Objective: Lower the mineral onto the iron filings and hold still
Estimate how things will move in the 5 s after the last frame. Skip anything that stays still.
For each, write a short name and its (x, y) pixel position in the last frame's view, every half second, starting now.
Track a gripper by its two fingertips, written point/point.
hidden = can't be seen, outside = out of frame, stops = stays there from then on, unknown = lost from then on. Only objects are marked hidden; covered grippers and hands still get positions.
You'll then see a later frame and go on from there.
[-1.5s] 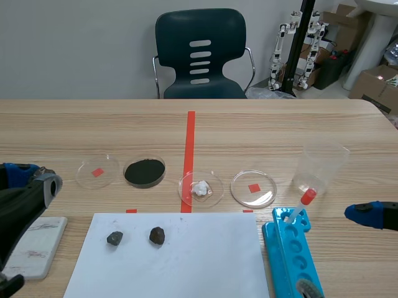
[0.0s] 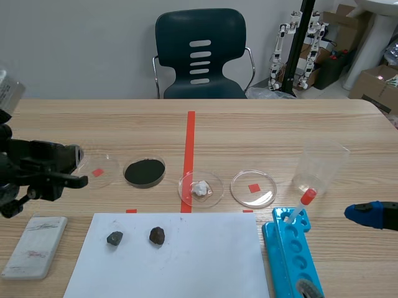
robot's left gripper: (65, 150)/(75, 150) (102, 149)/(110, 148) (133, 149)/(141, 148) (139, 156)/(146, 155) (142, 165)/(149, 164) (143, 167)/(150, 166) (143, 167)/(150, 167) (143, 167)/(150, 167) (141, 140)/(149, 140) (120, 100)/(129, 101) (119, 127)/(130, 131)

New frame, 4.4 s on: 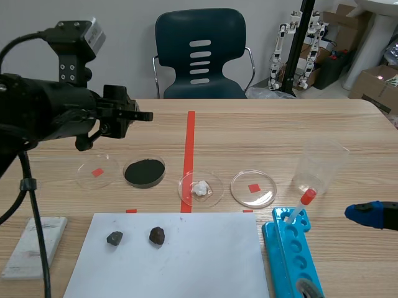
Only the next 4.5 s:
small dark mineral: hidden (123, 114) (119, 143) stops
robot's left gripper: (124, 107)/(132, 107) (121, 117)/(131, 120) (116, 144)/(127, 149) stops

